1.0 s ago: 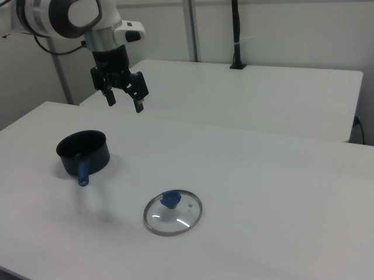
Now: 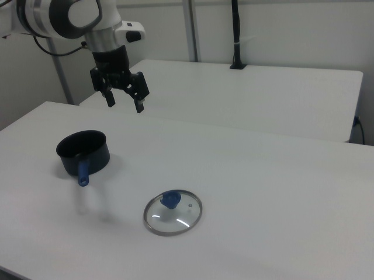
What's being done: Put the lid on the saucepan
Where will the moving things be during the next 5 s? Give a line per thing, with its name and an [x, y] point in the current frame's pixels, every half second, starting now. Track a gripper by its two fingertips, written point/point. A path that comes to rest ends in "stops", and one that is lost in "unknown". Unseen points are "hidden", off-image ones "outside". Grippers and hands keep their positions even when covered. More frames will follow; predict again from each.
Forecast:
glass lid with blue knob: [173, 212] [173, 212] [173, 212] [172, 210] [162, 196] [152, 181] [134, 162] [100, 135] [86, 133] [79, 139] [78, 141]
gripper: [141, 111]/[114, 106] [151, 136]/[122, 134] [181, 188]/[157, 179] [185, 197]/[162, 189] [185, 206]/[162, 199] [175, 200]/[160, 197] [141, 146]/[128, 143] [102, 124]/[92, 120] [89, 134]/[81, 131] [84, 137]/[75, 134] [80, 139]/[72, 135]

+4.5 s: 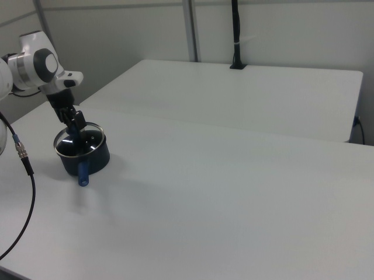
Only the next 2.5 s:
gripper: [84, 137]/[76, 134] [80, 139]/[71, 135] [83, 141]/[75, 137] [88, 137]/[76, 131] [94, 121]/[82, 115] [97, 103]/[83, 97]

